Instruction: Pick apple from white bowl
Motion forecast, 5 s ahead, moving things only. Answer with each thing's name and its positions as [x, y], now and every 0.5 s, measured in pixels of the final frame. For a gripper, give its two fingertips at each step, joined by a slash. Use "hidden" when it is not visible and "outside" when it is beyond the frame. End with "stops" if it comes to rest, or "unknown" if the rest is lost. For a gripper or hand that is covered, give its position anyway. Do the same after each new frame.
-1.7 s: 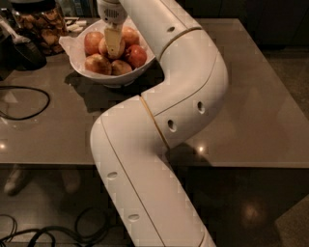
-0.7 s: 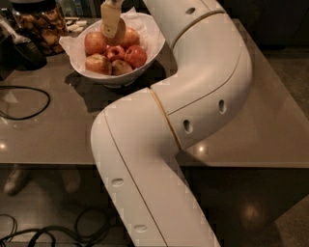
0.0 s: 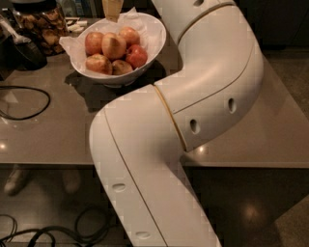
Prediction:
robot gripper: [112, 21]/[113, 18] [112, 20]/[113, 17] [111, 20]/[113, 17] [110, 27]/[114, 15] [108, 35]/[115, 12] [107, 40]/[115, 12] [109, 43]/[116, 15] [112, 45]/[117, 19] [113, 48]/[118, 23] [115, 51]/[119, 26] [115, 55]/[120, 30]

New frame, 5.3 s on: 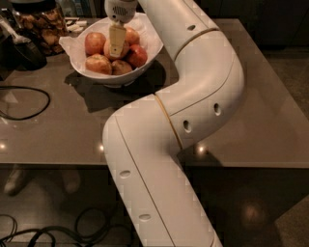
yellow-red apple: [116, 47] [116, 47] [116, 47] [116, 47] [116, 47] [116, 47] [116, 47] [114, 45] [109, 37] [103, 32] [97, 25]
robot gripper: [115, 57]/[120, 32] [115, 58]/[119, 33] [114, 59]/[119, 35] [115, 61]/[120, 37] [116, 62]/[120, 39] [117, 61]/[120, 41] [117, 60]/[120, 42] [115, 57]/[118, 40] [109, 50]/[112, 33] [102, 46]/[107, 27] [97, 40]/[101, 21]

